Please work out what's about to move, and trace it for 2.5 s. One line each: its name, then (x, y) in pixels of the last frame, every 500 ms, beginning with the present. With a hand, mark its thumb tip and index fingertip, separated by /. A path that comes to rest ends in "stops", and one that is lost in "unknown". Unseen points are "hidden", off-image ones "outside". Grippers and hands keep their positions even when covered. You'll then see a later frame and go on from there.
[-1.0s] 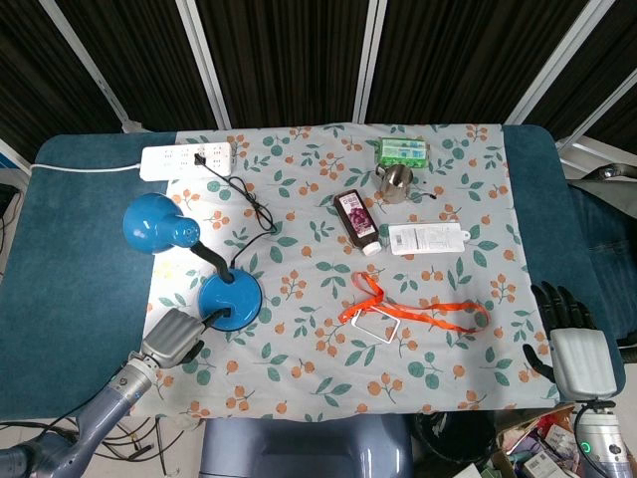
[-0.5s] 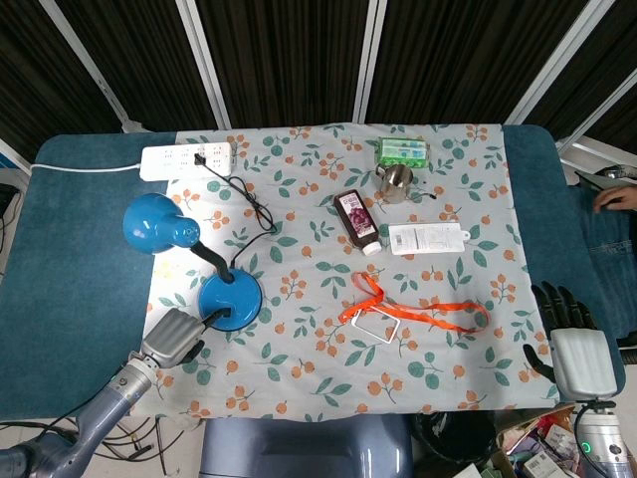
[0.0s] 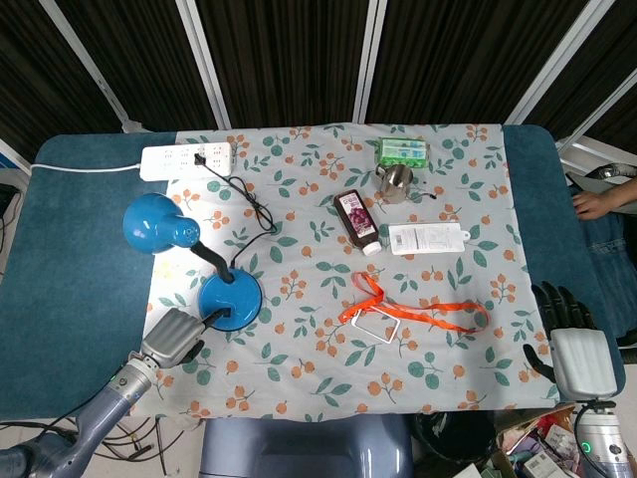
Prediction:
left robot hand: (203, 343)/(227, 311) (203, 343)/(227, 311) (203, 343)/(227, 312) (203, 342)/(226, 311) (202, 339)/(226, 308) (185, 335)/(207, 294)

